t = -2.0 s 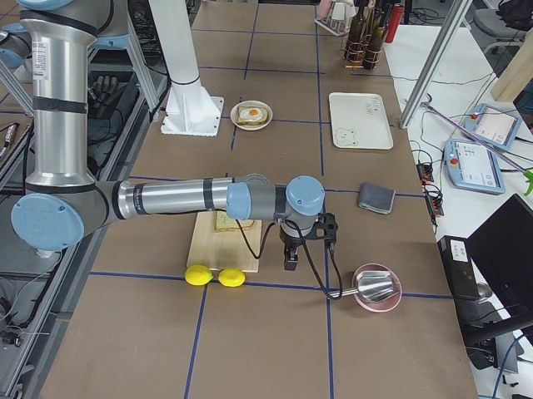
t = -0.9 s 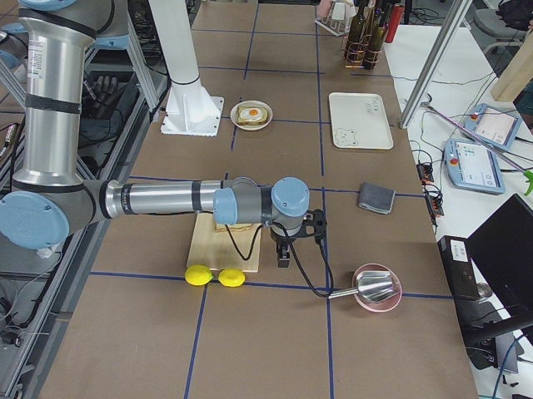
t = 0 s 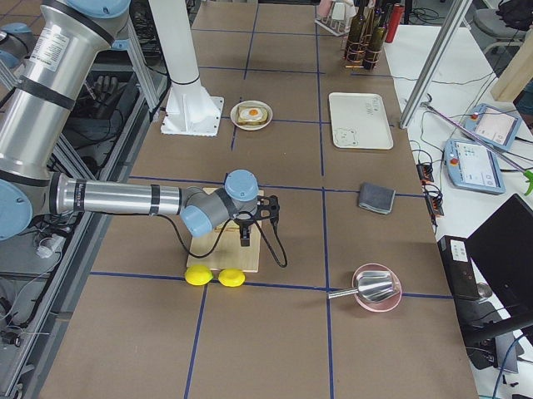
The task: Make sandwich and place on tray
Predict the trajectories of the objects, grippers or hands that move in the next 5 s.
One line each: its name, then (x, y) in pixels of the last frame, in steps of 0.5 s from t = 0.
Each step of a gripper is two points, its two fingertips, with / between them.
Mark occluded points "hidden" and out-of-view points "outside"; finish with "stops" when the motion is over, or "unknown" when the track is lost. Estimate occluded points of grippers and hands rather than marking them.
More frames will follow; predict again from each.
plain bread slice: (233, 220) (233, 220) (233, 220) (233, 220) (233, 220) (233, 220) (240, 202) (248, 179) (250, 152) (253, 125) (254, 103)
robot's right gripper: (246, 216)/(247, 240) (239, 219)/(238, 242) (237, 221)/(236, 238) (235, 223)/(234, 235) (233, 224)/(232, 235) (232, 225)/(232, 227) (230, 216)/(230, 219) (245, 179)/(245, 180) (260, 134)/(259, 135) (254, 107)/(254, 108) (251, 110)/(251, 111)

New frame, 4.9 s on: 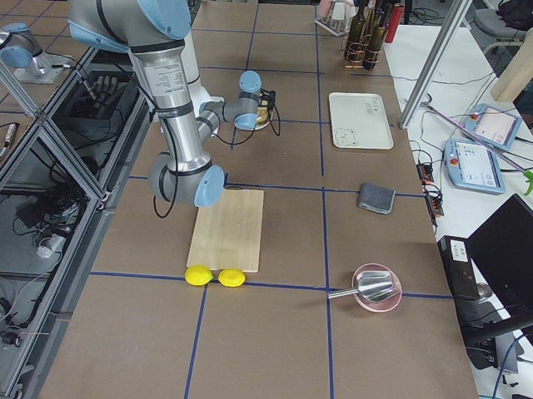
robot's left gripper: outside outside outside outside (302, 6)/(299, 7) (294, 39)/(292, 39) (272, 69)/(271, 70) (261, 83)/(262, 88) (255, 94)/(256, 97) (253, 98)/(254, 101) (250, 100)/(250, 103)
robot's right gripper: (252, 110)/(251, 111) (251, 112)/(251, 113) (248, 112)/(247, 114) (249, 107)/(247, 115) (265, 103)/(260, 122) (282, 119)/(275, 138) (291, 127)/(284, 146) (294, 130)/(288, 149) stops

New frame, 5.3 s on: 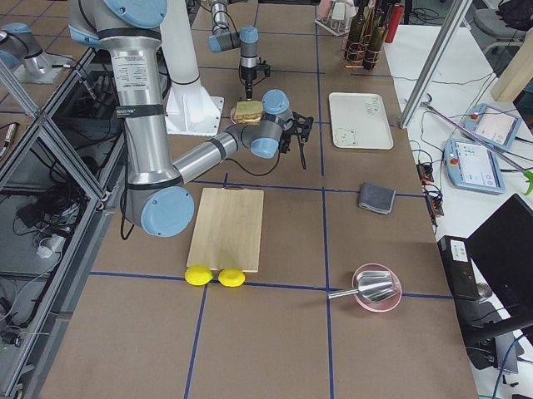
plain bread slice: (249, 109) (249, 109) (249, 109) (251, 108) (264, 102) (294, 101) (328, 105) (338, 108) (347, 111) (355, 113) (352, 115)
round white plate: (252, 116) (252, 116) (251, 116) (254, 114) (266, 108) (296, 108) (330, 112) (340, 115) (349, 117) (357, 120) (354, 121)
bread slice with fried egg: (252, 115) (252, 115) (251, 115) (253, 114) (266, 108) (295, 107) (329, 111) (339, 114) (348, 116) (356, 119) (353, 120)
robot's left gripper: (249, 101)/(249, 104) (249, 103)/(249, 105) (249, 105)/(249, 105) (249, 103)/(249, 104) (257, 100)/(257, 100) (281, 96)/(281, 96) (315, 104)/(315, 104) (340, 106)/(341, 106) (343, 109)/(343, 109) (338, 113)/(339, 113) (336, 113)/(338, 113)

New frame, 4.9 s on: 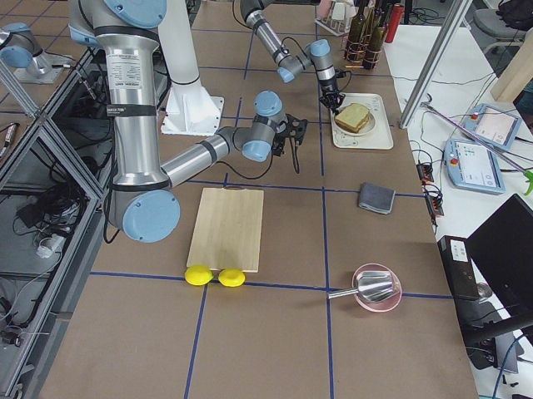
robot's left gripper: (336, 114)/(337, 114) (332, 105)/(339, 104) (320, 83)/(326, 82) (303, 57)/(306, 57) (306, 23)/(305, 25) outside outside outside outside outside outside
robot's right gripper: (290, 132)/(282, 152) (290, 131)/(282, 151) (291, 133)/(283, 153) (299, 152)/(292, 174) (304, 182)/(302, 207) (295, 210)/(297, 237) (286, 214)/(288, 241) (286, 215)/(287, 242) (288, 219)/(290, 246) (291, 222)/(294, 250) (292, 228)/(294, 255)

